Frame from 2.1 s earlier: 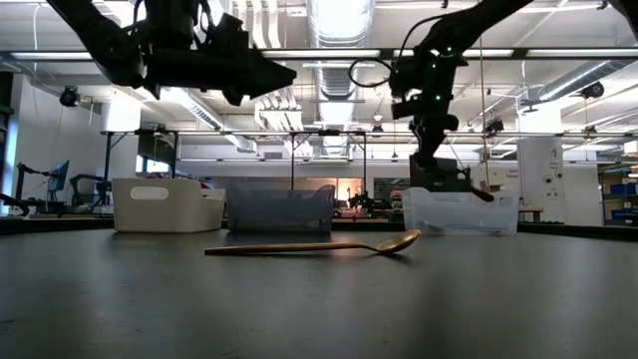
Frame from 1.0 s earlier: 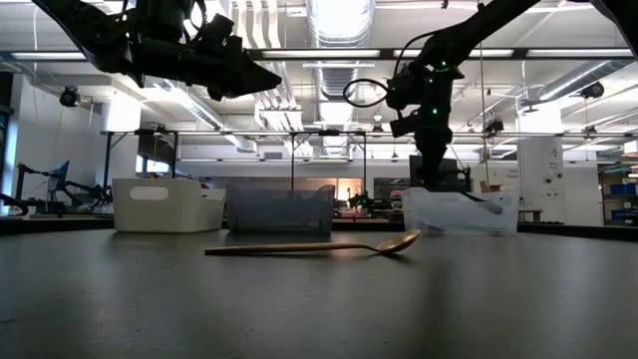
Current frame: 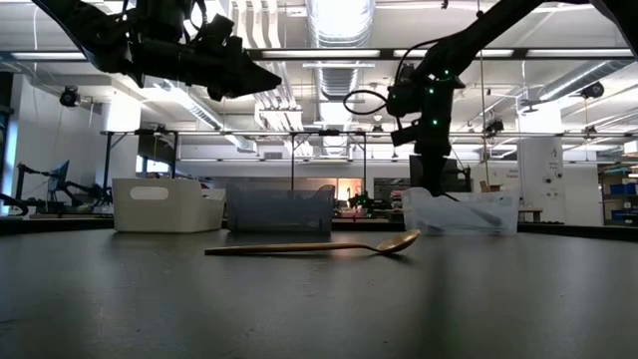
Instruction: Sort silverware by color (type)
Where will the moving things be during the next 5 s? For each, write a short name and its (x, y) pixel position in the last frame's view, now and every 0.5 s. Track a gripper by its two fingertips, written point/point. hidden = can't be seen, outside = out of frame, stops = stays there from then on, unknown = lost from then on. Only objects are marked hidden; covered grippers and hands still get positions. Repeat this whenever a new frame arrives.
dark brown spoon: (459, 201) (459, 205) (463, 209) (462, 204) (458, 197) (454, 203) (449, 205) (446, 205) (446, 205) (446, 205) (455, 204)
left gripper: (282, 80)/(278, 85) (282, 80)/(278, 85) (282, 80)/(278, 85) (282, 80)/(278, 85) (283, 72)/(277, 81) (276, 43)/(272, 57) (270, 19)/(266, 35) (274, 12)/(270, 30) (280, 20)/(276, 33) (282, 36)/(277, 40) (274, 45)/(271, 49)

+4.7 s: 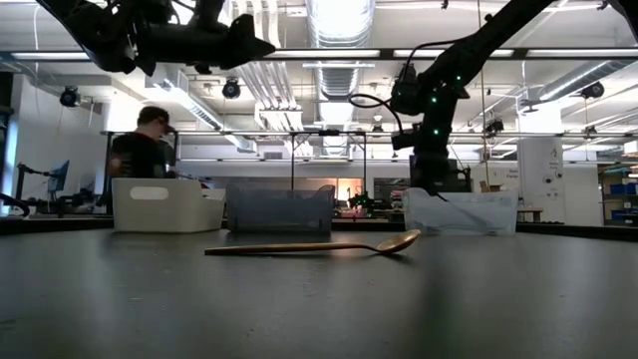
dark brown spoon: (450, 203) (459, 204) (458, 206) (458, 211) (459, 214) (458, 216) (458, 216) (456, 218) (455, 220) (456, 224) (457, 226)
left gripper: (275, 47)/(272, 51) (273, 44)/(270, 48) (273, 44)/(270, 48) (273, 44)/(270, 48) (273, 44)/(270, 48) (273, 44)/(270, 48) (271, 38)/(268, 42) (270, 34)/(264, 41) (270, 37)/(262, 46) (271, 41)/(263, 49) (272, 44)/(264, 51)
right gripper: (431, 194)/(435, 193) (436, 198)/(440, 197) (435, 199)/(439, 198) (436, 204)/(440, 203) (434, 207)/(438, 206) (434, 209)/(438, 208) (434, 209)/(438, 208) (430, 212)/(436, 209) (427, 210)/(434, 206) (427, 203)/(433, 200) (430, 198)/(435, 196)

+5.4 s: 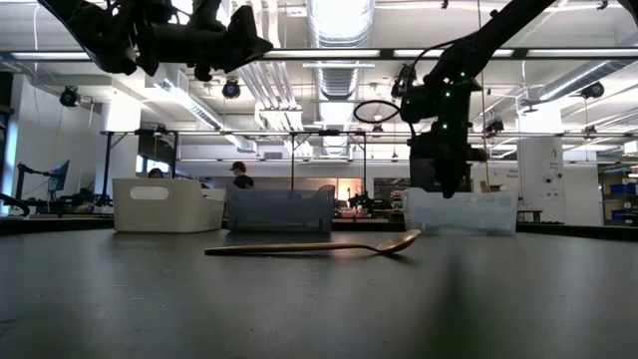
left gripper: (272, 45)/(265, 52) (273, 46)/(267, 52) (273, 46)/(267, 52) (273, 46)/(267, 52) (273, 46)/(267, 52) (285, 30)/(280, 40) (305, 43)/(299, 56) (324, 82)/(318, 93) (340, 112)/(333, 124) (342, 122)/(334, 134) (346, 170)/(336, 179)
right gripper: (446, 197)/(451, 196) (455, 218)/(460, 216) (460, 225)/(465, 223) (461, 219)/(465, 217) (447, 187)/(451, 186) (422, 133)/(425, 135) (411, 104)/(414, 107) (410, 94)/(413, 97) (412, 81)/(415, 84) (419, 62)/(422, 66) (419, 61)/(422, 65)

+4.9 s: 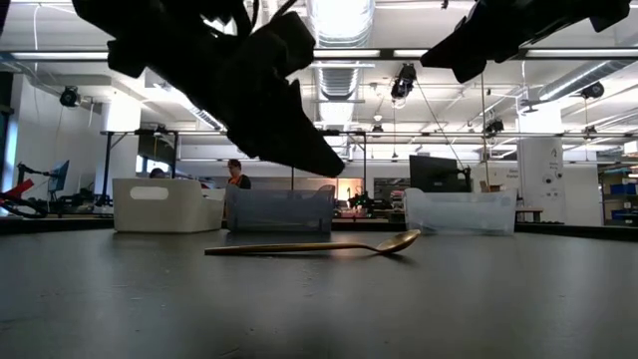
gold spoon: (324, 245) (324, 245) (324, 245) (324, 245) (324, 245) (324, 245) (324, 245) (320, 244) (317, 237) (316, 194) (302, 134)
left gripper: (344, 166)/(335, 175) (353, 191)/(342, 200) (361, 221)/(354, 225) (363, 234)/(356, 237) (360, 239)/(355, 240) (350, 252)/(351, 246) (347, 253)/(348, 246) (341, 251)/(343, 246) (338, 242)/(339, 238) (338, 196)/(339, 192) (319, 137)/(320, 133)
right gripper: (419, 61)/(422, 65) (419, 66)/(422, 70) (420, 74)/(423, 78) (421, 76)/(424, 80) (421, 76)/(424, 80) (421, 77)/(424, 81) (421, 77)/(424, 81) (422, 80)/(425, 83) stops

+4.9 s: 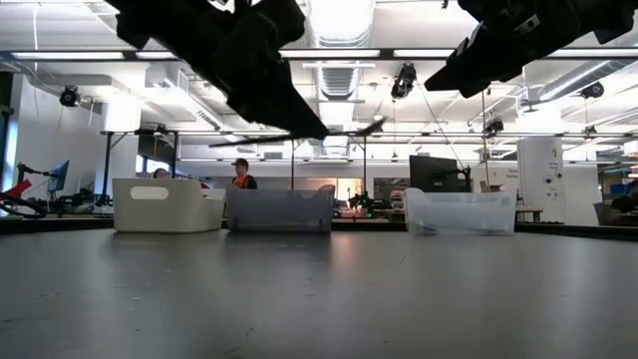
gold spoon: (306, 135) (285, 131) (289, 132) (284, 150) (279, 169) (273, 181) (280, 193) (280, 196) (282, 196) (280, 217) (280, 219)
left gripper: (324, 138)/(325, 134) (298, 133)/(300, 130) (296, 133)/(298, 130) (292, 153)/(294, 150) (287, 174)/(289, 171) (283, 187)/(284, 185) (289, 198)/(291, 196) (293, 203)/(295, 200) (296, 204)/(298, 201) (296, 207)/(292, 204) (295, 175)/(291, 173)
right gripper: (424, 83)/(427, 87) (424, 83)/(427, 87) (419, 92)/(422, 96) (418, 93)/(421, 97) (418, 95)/(421, 99) (418, 96)/(421, 100) (419, 97)/(422, 101) (419, 98)/(422, 102) (419, 98)/(422, 102) (419, 98)/(422, 102) (414, 89)/(417, 93)

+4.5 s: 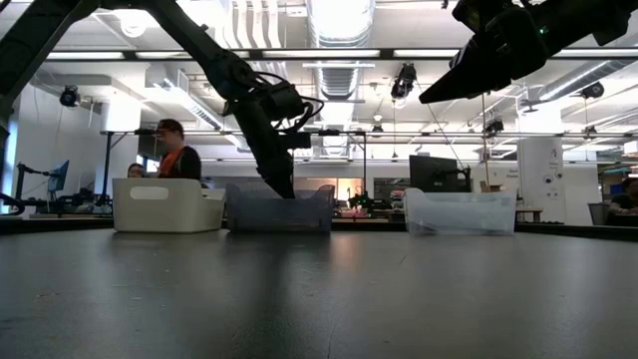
left gripper: (296, 207)/(292, 204) (295, 175)/(291, 173) (295, 142)/(290, 142) (273, 109)/(269, 111) (228, 81)/(225, 85) (210, 83)/(207, 87) (192, 85)/(189, 88) (181, 88)/(178, 91) (174, 92)/(171, 96) (175, 101)/(172, 105) (176, 107)/(173, 111)
right gripper: (419, 98)/(422, 102) (414, 89)/(417, 93) (409, 80)/(412, 84) (404, 82)/(407, 86) (404, 97)/(407, 101) (430, 98)/(433, 102) (455, 99)/(458, 103) (472, 102)/(475, 106) (483, 107)/(486, 111) stops

